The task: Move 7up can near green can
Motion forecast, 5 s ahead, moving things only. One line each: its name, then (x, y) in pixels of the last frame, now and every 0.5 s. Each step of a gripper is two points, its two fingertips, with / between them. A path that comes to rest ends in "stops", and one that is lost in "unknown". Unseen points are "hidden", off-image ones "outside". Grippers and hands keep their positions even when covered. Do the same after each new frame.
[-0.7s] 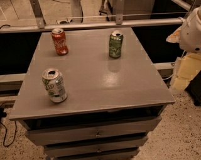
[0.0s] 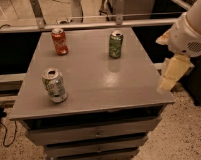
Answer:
silver 7up can: (55, 85) (55, 85) (55, 85) (55, 85) (55, 85) (55, 85) (55, 85) (56, 84) (61, 81) (76, 71) (86, 66)
robot gripper: (161, 91)/(156, 41) (132, 95)/(129, 47) (103, 99)/(101, 52) (99, 99)/(99, 52) (84, 100)/(85, 54) (66, 102)/(71, 57) (51, 105)/(58, 61) (44, 101)/(53, 65) (46, 92)/(54, 65) (62, 79)/(71, 56) (74, 73)/(82, 51)

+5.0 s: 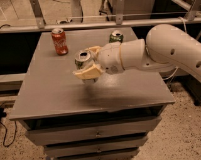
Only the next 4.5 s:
silver 7up can: (86, 66) (101, 59) (117, 51) (128, 45) (134, 45) (134, 46) (132, 48) (132, 49) stops
robot gripper: (74, 73)/(82, 51) (89, 64)/(99, 44) (105, 55)/(115, 36) (117, 48)/(128, 32) (124, 47)/(134, 32) (124, 47)/(134, 34) (121, 48)/(132, 35) (119, 56)/(139, 31) (127, 57)/(147, 28) (135, 58)/(154, 25)

